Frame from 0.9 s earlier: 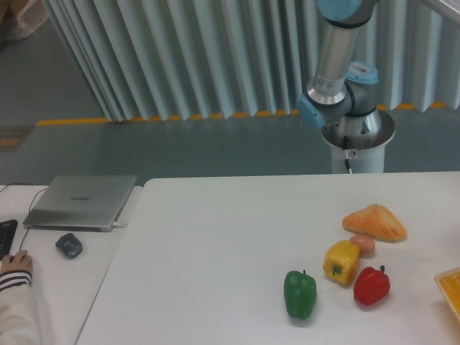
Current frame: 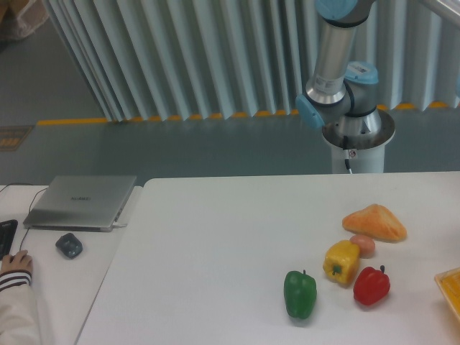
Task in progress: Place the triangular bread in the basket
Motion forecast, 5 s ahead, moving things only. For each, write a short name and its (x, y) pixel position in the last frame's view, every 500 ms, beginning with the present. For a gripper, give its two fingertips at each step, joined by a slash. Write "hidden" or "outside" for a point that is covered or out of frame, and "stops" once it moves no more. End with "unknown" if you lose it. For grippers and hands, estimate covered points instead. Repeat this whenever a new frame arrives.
triangular bread: (374, 224) (374, 224) (374, 224) (374, 224) (374, 224) (374, 224) (374, 223) (382, 213) (401, 212) (447, 243) hidden
gripper: outside outside (450, 248)/(425, 220) (420, 239)/(404, 209) (396, 238)/(385, 208) (397, 241)/(387, 211) (395, 236)/(391, 222) (404, 221)/(402, 214) (424, 214)/(421, 207) outside outside

